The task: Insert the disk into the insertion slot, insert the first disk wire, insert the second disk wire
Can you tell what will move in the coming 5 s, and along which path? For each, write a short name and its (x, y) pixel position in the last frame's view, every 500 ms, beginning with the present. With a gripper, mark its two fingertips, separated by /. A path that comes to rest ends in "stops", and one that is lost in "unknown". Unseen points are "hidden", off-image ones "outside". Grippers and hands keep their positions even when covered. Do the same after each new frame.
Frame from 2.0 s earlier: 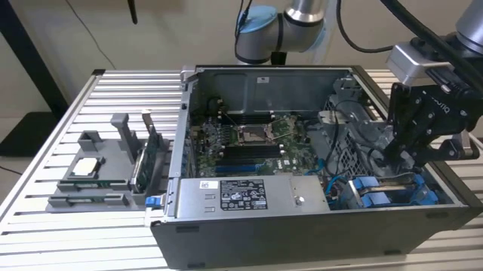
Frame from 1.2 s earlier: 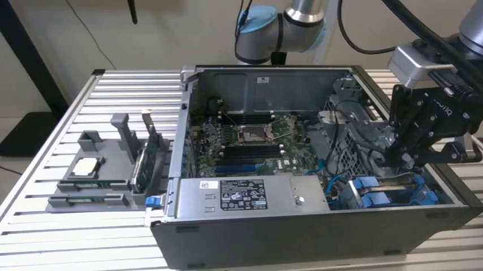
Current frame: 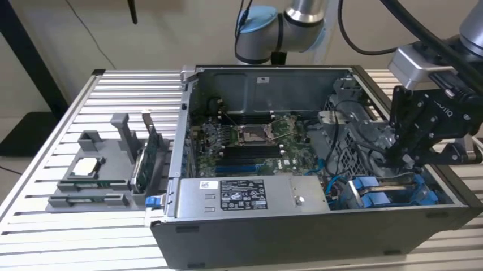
black disk cable: (373, 157) (375, 155) (377, 153) (379, 151) (383, 150) stops
gripper: (391, 158)/(395, 164) (396, 160)/(399, 165) (401, 162)/(405, 167) (407, 163)/(411, 169) (411, 164)/(415, 169) (412, 165)/(416, 170) (412, 165)/(416, 170) (412, 166)/(416, 171) (413, 168)/(416, 173) (411, 171)/(415, 176) (408, 172)/(412, 178)

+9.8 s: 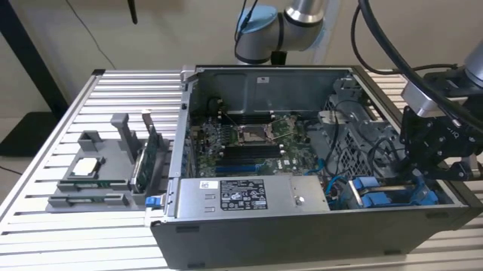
gripper: (402, 172)/(405, 177) (401, 171)/(404, 176) (401, 173)/(404, 178) (400, 174)/(403, 179) (400, 174)/(403, 179) (399, 174)/(403, 180) (400, 167)/(408, 180) (406, 159)/(415, 171) (409, 155)/(418, 168) (414, 154)/(423, 167) (420, 154)/(430, 167)

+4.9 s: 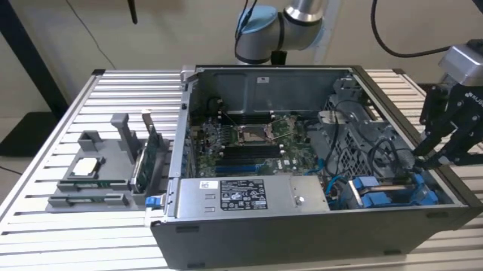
gripper: (419, 154)/(428, 167) (423, 154)/(432, 167) (421, 155)/(430, 168) (420, 158)/(427, 168) (419, 160)/(424, 167) (422, 158)/(424, 161) (421, 152)/(423, 155) (416, 148)/(418, 151) (406, 148)/(408, 151) (395, 148)/(397, 151) (390, 152)/(392, 155)

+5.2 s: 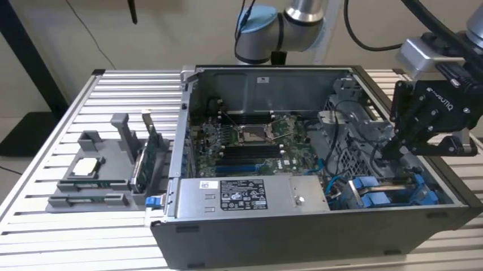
gripper: (389, 154)/(390, 157) (387, 158)/(389, 161) (388, 164)/(390, 167) (389, 166)/(391, 169) (391, 168)/(394, 171) (392, 171)/(394, 174) stops

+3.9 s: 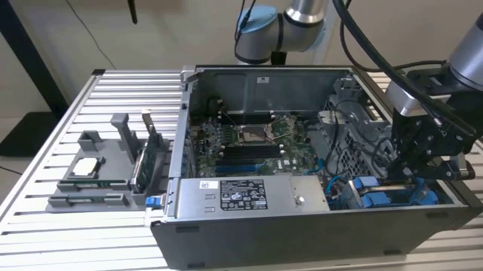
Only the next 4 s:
gripper: (395, 172)/(397, 175) (394, 173)/(396, 176) (394, 172)/(396, 175) (394, 172)/(396, 175) (393, 174)/(395, 177) (392, 173)/(394, 177) (395, 164)/(400, 172) (400, 157)/(405, 164) (402, 153)/(407, 161)

